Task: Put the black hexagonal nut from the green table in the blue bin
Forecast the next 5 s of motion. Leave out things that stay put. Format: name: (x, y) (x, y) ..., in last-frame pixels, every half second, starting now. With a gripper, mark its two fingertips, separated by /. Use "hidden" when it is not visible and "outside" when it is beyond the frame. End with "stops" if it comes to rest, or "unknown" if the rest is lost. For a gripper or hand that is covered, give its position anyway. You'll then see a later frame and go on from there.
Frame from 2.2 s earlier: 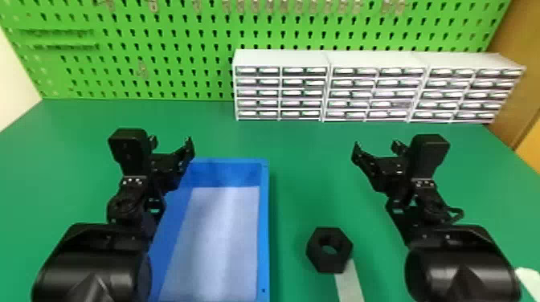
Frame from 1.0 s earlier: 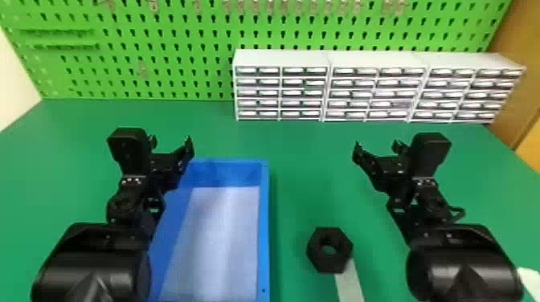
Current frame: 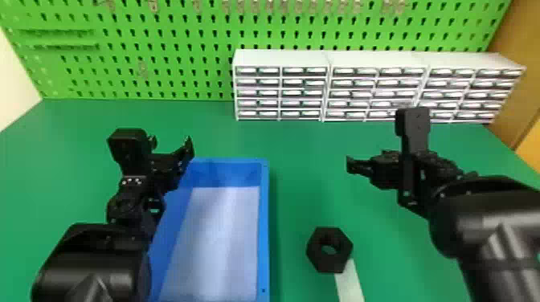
black hexagonal nut: (329, 250) (329, 250) (329, 250) (329, 250) (329, 250) (329, 250) (329, 249) (330, 247) (330, 245) (331, 225) (333, 205)
robot's right gripper: (348, 158)/(380, 153) (342, 175)/(372, 166) (335, 202)/(363, 188) (327, 223)/(353, 205) (328, 237)/(352, 217) (328, 240)/(351, 220) (329, 244)/(351, 224) (331, 244)/(345, 230) (334, 239)/(339, 234) (334, 232)/(339, 227) (337, 209)/(343, 204)

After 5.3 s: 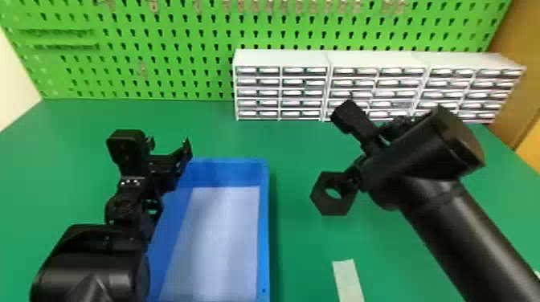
black hexagonal nut: (333, 193) (316, 166) (300, 139) (267, 144) (230, 158) (216, 190) (210, 210) (210, 212) (217, 212) (222, 205) (222, 205)
robot's right gripper: (337, 188)/(343, 182) (328, 157)/(334, 151) (310, 130)/(316, 125) (264, 125)/(270, 120) (235, 150)/(241, 144) (219, 180)/(224, 174) (213, 200)/(218, 193) (213, 201)/(218, 194) (211, 209)/(229, 182) (211, 213)/(233, 178) (212, 207)/(235, 174)

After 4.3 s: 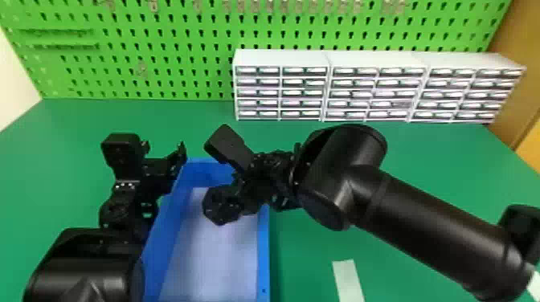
robot's left gripper: (148, 142)/(179, 142) (148, 142)/(179, 142) (146, 142)/(178, 142) (145, 141)/(176, 141) (144, 140)/(176, 140) (144, 138)/(176, 139) (148, 135)/(180, 136) (152, 135)/(184, 135) stops
robot's right gripper: (210, 213)/(233, 179) (211, 212)/(234, 177) (214, 194)/(239, 163) (224, 168)/(253, 143) (248, 138)/(281, 120) (271, 121)/(306, 109) (299, 112)/(336, 102) (322, 122)/(360, 115) (345, 129)/(385, 126) (355, 136)/(397, 134) (362, 138)/(405, 136)

